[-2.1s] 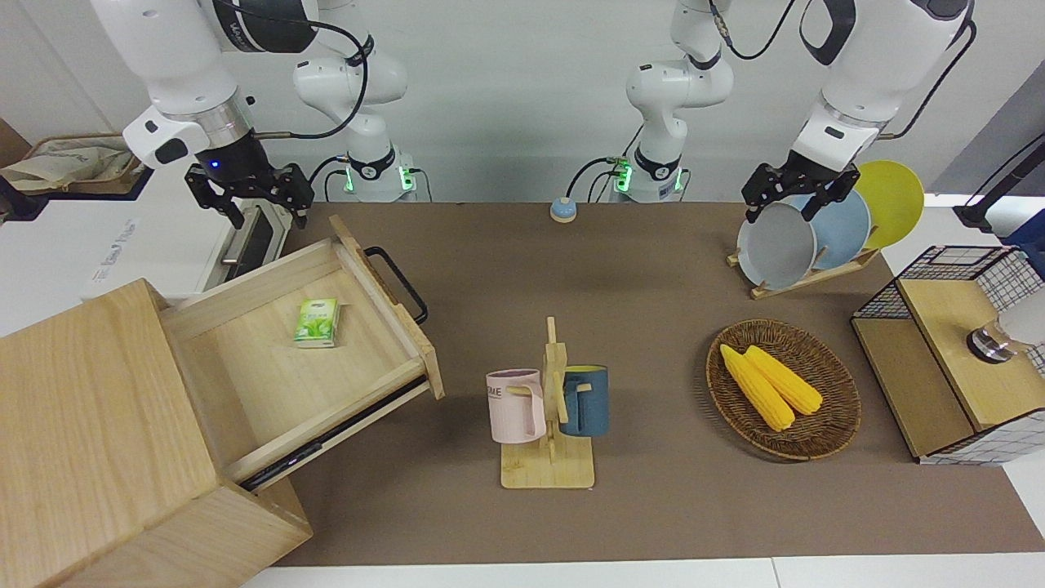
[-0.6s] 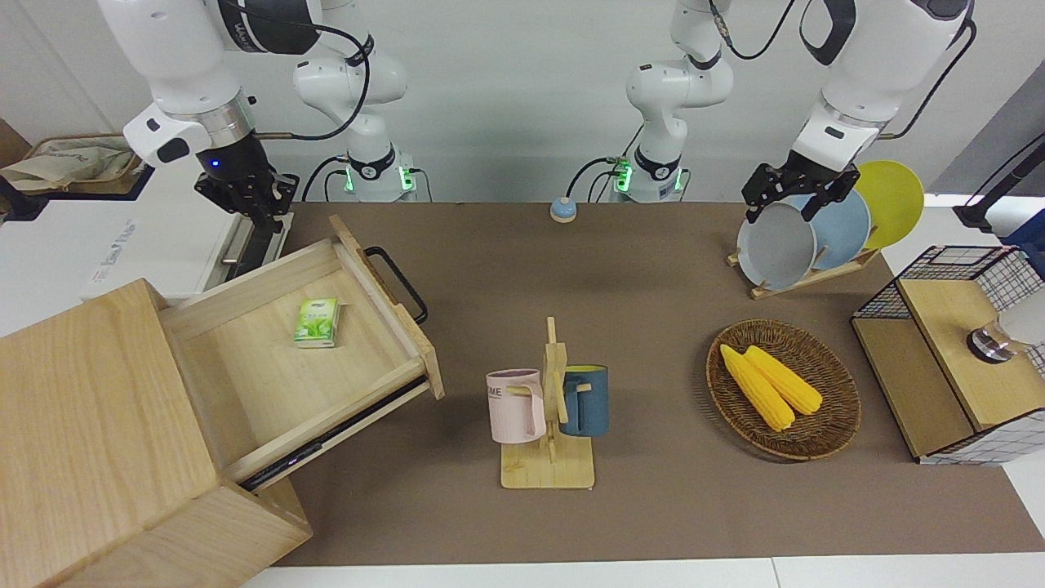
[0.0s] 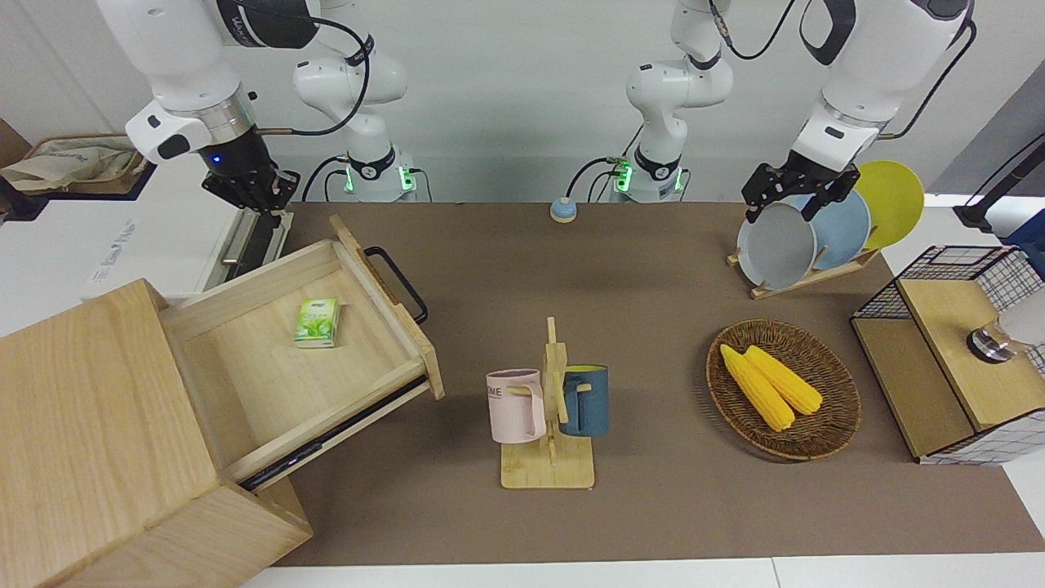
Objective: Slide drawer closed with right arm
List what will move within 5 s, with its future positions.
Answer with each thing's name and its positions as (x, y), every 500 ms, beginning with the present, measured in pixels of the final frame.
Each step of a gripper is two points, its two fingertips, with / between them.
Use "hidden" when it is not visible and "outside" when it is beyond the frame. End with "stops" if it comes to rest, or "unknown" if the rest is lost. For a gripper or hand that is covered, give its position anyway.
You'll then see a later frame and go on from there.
wooden drawer with black handle: (294, 351) (294, 351) (294, 351) (294, 351) (294, 351) (294, 351) (294, 351) (294, 351) (292, 352) (283, 356) (259, 369)
small green packet: (317, 323) (317, 323) (317, 323) (317, 323) (317, 323) (317, 323) (317, 323) (317, 323) (315, 324) (305, 329) (282, 341)
robot's right gripper: (276, 224)/(277, 224) (290, 187)/(291, 187) (339, 177)/(340, 177) (397, 198)/(398, 198) (427, 228)/(427, 228) (440, 257)/(440, 257) (443, 277)/(443, 277) (435, 299)/(435, 299) (435, 311)/(435, 311) (427, 322)/(427, 322) (407, 338)/(407, 339)

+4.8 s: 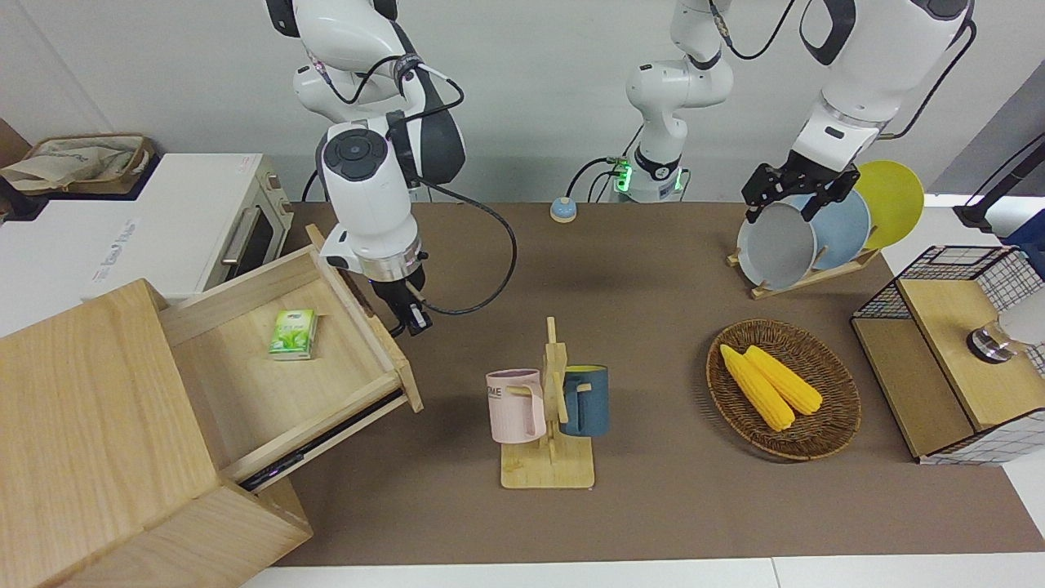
wooden drawer with black handle: (271, 363) (240, 379) (212, 393) (177, 412) (149, 426) (129, 437) (117, 444) stops
small green packet: (294, 335) (263, 350) (234, 364) (200, 381) hidden hidden hidden hidden hidden hidden hidden
robot's right gripper: (416, 332)/(417, 332) (389, 346)/(390, 347) (359, 352)/(359, 353) (317, 359)/(317, 359) (290, 361)/(290, 361) (267, 364)/(267, 365) (257, 366)/(258, 367) (252, 367)/(253, 367) (253, 367)/(253, 367) (268, 368)/(268, 368) (333, 348)/(333, 348)

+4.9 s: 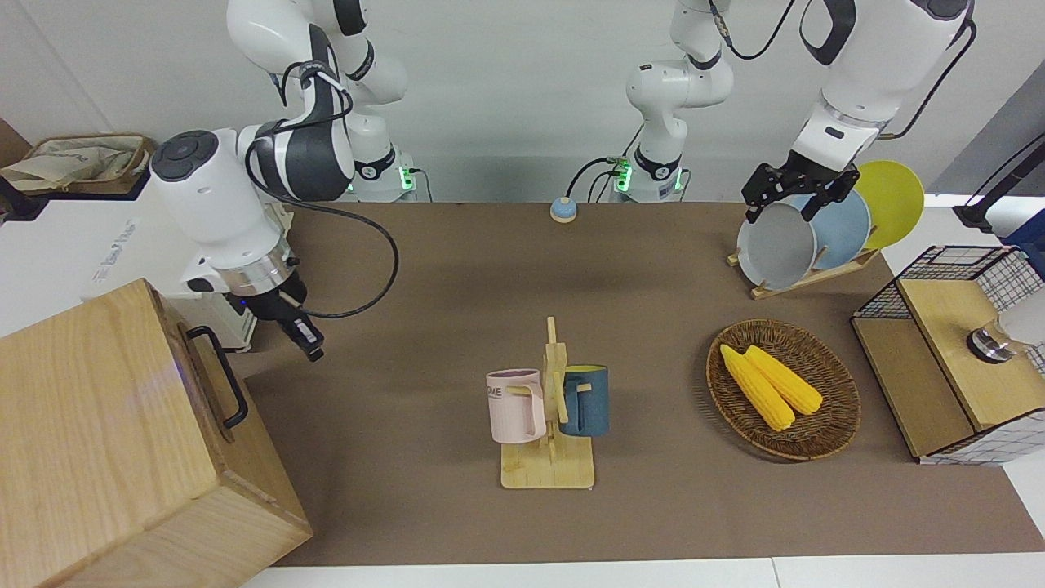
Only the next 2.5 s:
robot's right gripper: (319, 357)/(319, 357) (358, 313)/(359, 313) (353, 265)/(354, 266) (307, 240)/(308, 240) (280, 234)/(280, 234) (263, 234)/(289, 233)

